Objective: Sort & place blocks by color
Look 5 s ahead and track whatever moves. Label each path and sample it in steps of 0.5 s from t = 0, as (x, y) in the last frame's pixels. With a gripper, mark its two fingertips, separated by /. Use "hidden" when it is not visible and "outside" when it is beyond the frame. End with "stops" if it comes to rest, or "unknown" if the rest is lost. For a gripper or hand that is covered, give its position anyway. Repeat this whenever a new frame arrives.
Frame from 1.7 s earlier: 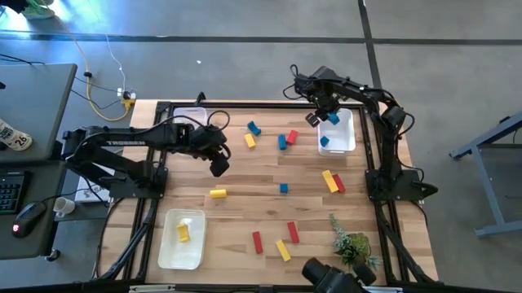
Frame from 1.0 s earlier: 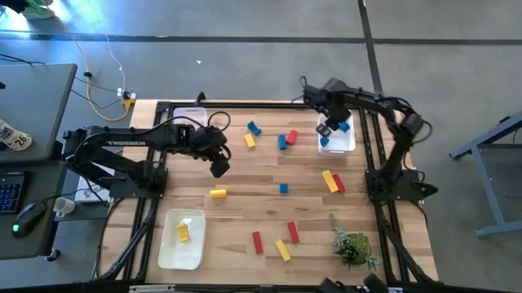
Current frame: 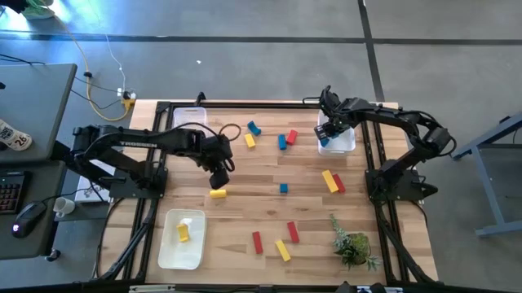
yellow block: (218, 194) (218, 194) (218, 194) (219, 194) (219, 194) (208, 199) (196, 203) hidden hidden hidden hidden
robot's left gripper: (223, 169)/(226, 178) (219, 182)/(220, 193) (218, 188)/(218, 198) (216, 190)/(217, 200) (216, 191)/(217, 196) (214, 188)/(215, 193) (189, 204)/(191, 209) (186, 220)/(188, 225) (188, 223)/(192, 233) (189, 223)/(193, 232) (199, 197)/(204, 205)
robot's right gripper: (329, 132)/(335, 130) (324, 125)/(331, 121) (321, 118)/(328, 114) (321, 118)/(328, 114) (318, 119)/(326, 116) (313, 124)/(320, 121) (306, 129)/(313, 126) (303, 131)/(309, 127) (301, 137)/(306, 133) (298, 145)/(303, 139) (294, 164)/(300, 160)

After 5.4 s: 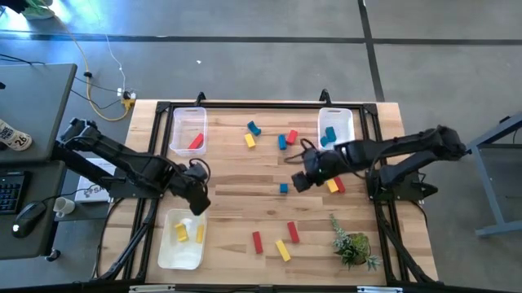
robot's right gripper: (295, 186)/(302, 183) (289, 216)/(297, 213) (287, 228)/(295, 226) (287, 227)/(296, 225) (288, 229)/(297, 226) (291, 223)/(300, 221) (295, 221)/(301, 220) (296, 222)/(301, 221) (291, 215)/(297, 212) (292, 226)/(294, 221) (299, 234)/(295, 228)

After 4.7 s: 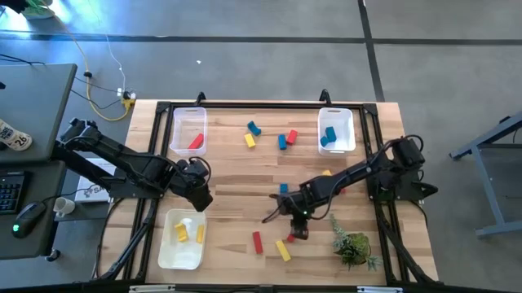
long red block: (294, 232) (294, 232) (294, 232) (294, 232) hidden (268, 208) (257, 190) (251, 173) (248, 166) (245, 160) hidden
robot's left gripper: (204, 184)/(210, 191) (204, 184)/(210, 191) (204, 183)/(210, 190) (204, 182)/(210, 190) (205, 181)/(211, 188) (212, 184)/(218, 191) (229, 180)/(233, 186) (236, 170)/(241, 175) (237, 160)/(242, 164) (239, 157)/(242, 159) (239, 154)/(240, 155)
robot's right gripper: (293, 229)/(294, 223) (298, 233)/(294, 227) (298, 233)/(294, 226) (299, 232)/(295, 226) (296, 230)/(295, 226) (277, 217)/(277, 213) (259, 193)/(261, 189) (254, 175)/(255, 171) (247, 167)/(248, 163) (245, 162)/(246, 158) (244, 159)/(246, 151)

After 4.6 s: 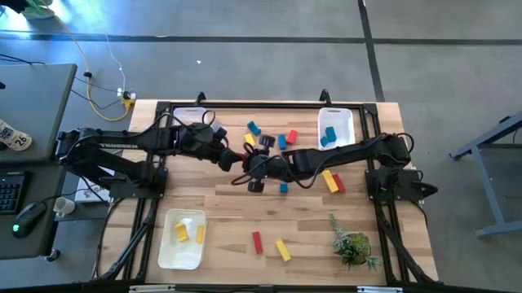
long red block: (245, 159) hidden hidden hidden hidden hidden hidden hidden hidden hidden (187, 135)
robot's left gripper: (240, 157)/(242, 158) (237, 152)/(238, 153) (217, 135)/(218, 135) (191, 126)/(193, 126) (187, 127)/(188, 128) (188, 130)/(189, 131) (187, 130)/(191, 134) (186, 130)/(192, 135) (186, 125)/(190, 130) (185, 126)/(189, 130) (192, 114)/(197, 119)
robot's right gripper: (245, 160)/(246, 156) (244, 157)/(246, 149) (247, 148)/(249, 141) (248, 144)/(250, 137) (251, 149)/(255, 143) (264, 162)/(270, 158) (274, 175)/(280, 171) (281, 181)/(287, 178) (281, 182)/(287, 179) (280, 189)/(287, 186) (277, 191)/(287, 188)

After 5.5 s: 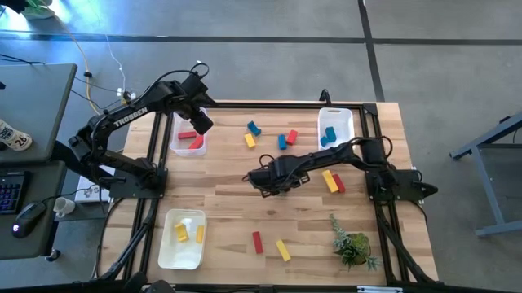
robot's left gripper: (197, 114)/(201, 118) (198, 112)/(202, 117) (198, 112)/(202, 117) (200, 111)/(204, 116) (202, 109)/(207, 113) (220, 101)/(227, 107) (236, 107)/(242, 112) (243, 124)/(250, 127) (244, 131)/(252, 134) (252, 132)/(255, 140) (249, 126)/(251, 135)
robot's right gripper: (279, 189)/(289, 186) (281, 191)/(286, 189) (281, 183)/(286, 181) (289, 150)/(294, 147) (310, 129)/(314, 125) (329, 125)/(334, 122) (337, 136)/(341, 134) (331, 134)/(338, 129) (328, 132)/(335, 127) stops

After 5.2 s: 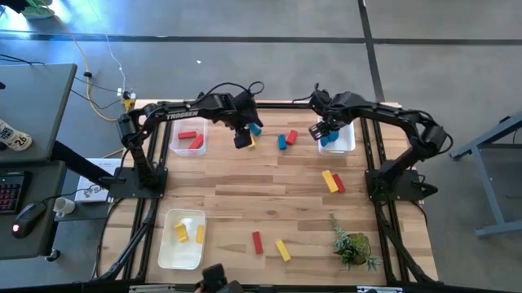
robot's left gripper: (245, 124)/(248, 134) (236, 108)/(239, 118) (213, 107)/(219, 116) (211, 110)/(216, 119) stops
robot's right gripper: (324, 131)/(332, 127) (308, 118)/(314, 113) (290, 116)/(292, 107) (288, 135)/(286, 127) (280, 142)/(282, 134) (277, 141)/(284, 137) (278, 143)/(285, 140) (278, 144)/(282, 142) (262, 126)/(265, 123) (285, 109)/(288, 105) (317, 117)/(321, 113)

